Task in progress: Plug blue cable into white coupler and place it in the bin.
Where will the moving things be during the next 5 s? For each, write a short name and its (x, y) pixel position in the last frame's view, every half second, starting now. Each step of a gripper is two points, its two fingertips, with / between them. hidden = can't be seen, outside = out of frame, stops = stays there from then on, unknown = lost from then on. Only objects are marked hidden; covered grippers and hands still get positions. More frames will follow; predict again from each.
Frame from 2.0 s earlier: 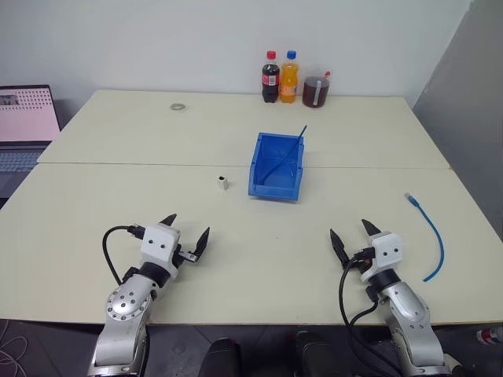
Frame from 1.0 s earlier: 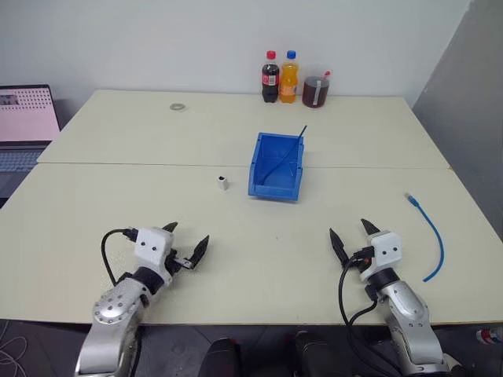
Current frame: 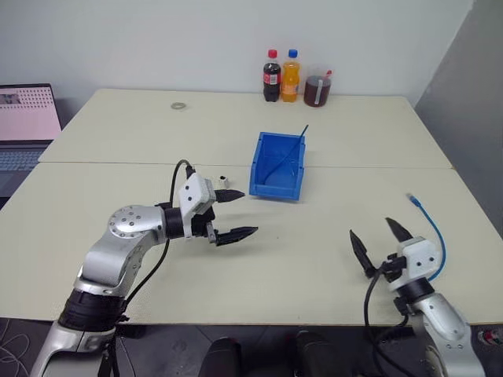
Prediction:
blue ethernet cable: (435, 235) (435, 235) (435, 235) (435, 235) (434, 234) (410, 231) (319, 234) (277, 242) (275, 242) (277, 241) (281, 239)
left gripper: (245, 194)/(259, 228) (261, 195)/(271, 229) (278, 207)/(283, 243) (289, 211)/(291, 247) (293, 214)/(294, 251) (274, 220)/(277, 255) (211, 236)/(222, 266) (192, 239)/(206, 267) (207, 233)/(218, 260) (219, 233)/(228, 256) (228, 237)/(234, 252)
right gripper: (350, 229)/(385, 218) (399, 231)/(438, 228) (426, 229)/(460, 227) (430, 234)/(449, 229) (429, 237)/(439, 233) (409, 231)/(412, 227) (317, 231)/(319, 227) (277, 244)/(279, 235) (285, 264)/(288, 232) (288, 270)/(292, 234) (285, 268)/(292, 232)

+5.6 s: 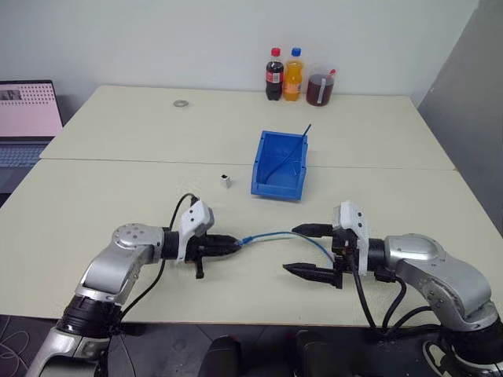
blue ethernet cable: (286, 236) (303, 216) (321, 203) (336, 192) (336, 188) (336, 188) (338, 187) (340, 187) (341, 188) (342, 189) (347, 191)
white coupler: (223, 182) (223, 182) (223, 182) (223, 182) (223, 182) (223, 182) (223, 182) (223, 182) (223, 182) (223, 182) (224, 194)
left gripper: (239, 242)/(241, 247) (248, 229)/(250, 234) (256, 221)/(258, 226) (263, 215)/(264, 220) (264, 214)/(266, 219) (260, 210)/(267, 229) (232, 199)/(247, 217) (200, 180)/(226, 196) (211, 178)/(233, 193) (218, 176)/(237, 188) (222, 191)/(235, 198)
right gripper: (282, 265)/(292, 230) (275, 251)/(283, 225) (268, 231)/(275, 215) (262, 213)/(269, 206) (264, 209)/(267, 204) (265, 209)/(267, 204) (268, 208)/(271, 204) (271, 207)/(274, 203) (272, 208)/(276, 203) (274, 208)/(277, 203) (277, 213)/(280, 208)

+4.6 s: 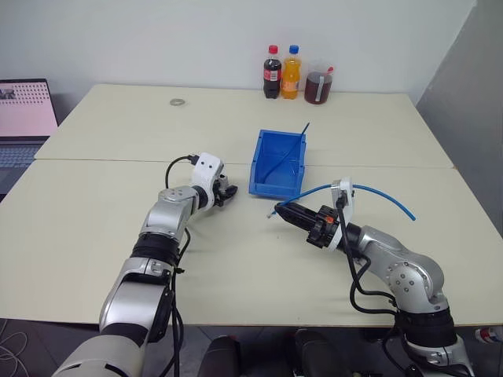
blue ethernet cable: (343, 189) (348, 192) (347, 199) (319, 202) (294, 208) (289, 209) (284, 210) (280, 210) (275, 209) (271, 209) (268, 212)
white coupler: (223, 182) (225, 198) (230, 227) (235, 240) (237, 247) (238, 248) (238, 248) (238, 248) (235, 250) (233, 251) (232, 253)
left gripper: (219, 176)/(237, 187) (222, 195)/(234, 202) (229, 224)/(238, 235) (235, 235)/(241, 248) (238, 242)/(242, 256) (238, 242)/(242, 256) (239, 243)/(243, 257) (239, 243)/(243, 257) (237, 244)/(241, 258) (235, 245)/(239, 259) (233, 247)/(238, 261)
right gripper: (274, 208)/(277, 203) (278, 214)/(281, 209) (276, 229)/(279, 223) (255, 235)/(257, 229) (239, 241)/(241, 234) (238, 243)/(240, 235) (236, 245)/(238, 236) (235, 246)/(237, 237) (232, 247)/(234, 238) (230, 248)/(231, 239) (227, 250)/(229, 241)

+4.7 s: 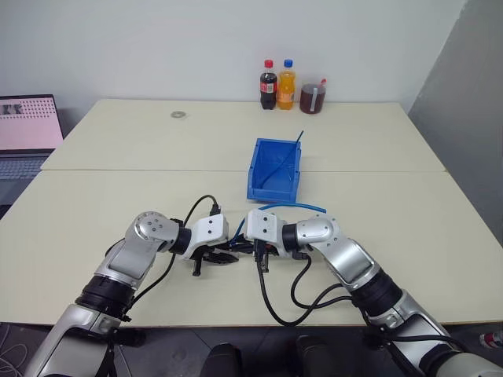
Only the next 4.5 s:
blue ethernet cable: (270, 210) (267, 213) (266, 217) (260, 215) (262, 215) (267, 215) (279, 207) (309, 173) (329, 122) (302, 141)
white coupler: (233, 251) (231, 254) (229, 255) (228, 256) (230, 257) (233, 257) (236, 249) (252, 215) (272, 159) (274, 169)
left gripper: (234, 246)/(239, 260) (233, 247)/(237, 262) (231, 250)/(236, 264) (230, 250)/(235, 265) (233, 251)/(238, 265) (235, 250)/(239, 265) (231, 240)/(236, 262) (220, 219)/(232, 248) (226, 172)/(245, 200) (234, 170)/(252, 198)
right gripper: (229, 249)/(230, 240) (226, 251)/(228, 242) (224, 253)/(226, 245) (221, 253)/(222, 245) (224, 254)/(225, 246) (228, 254)/(229, 245) (233, 245)/(235, 237) (254, 205)/(257, 199) (280, 147)/(285, 140) (296, 149)/(313, 134)

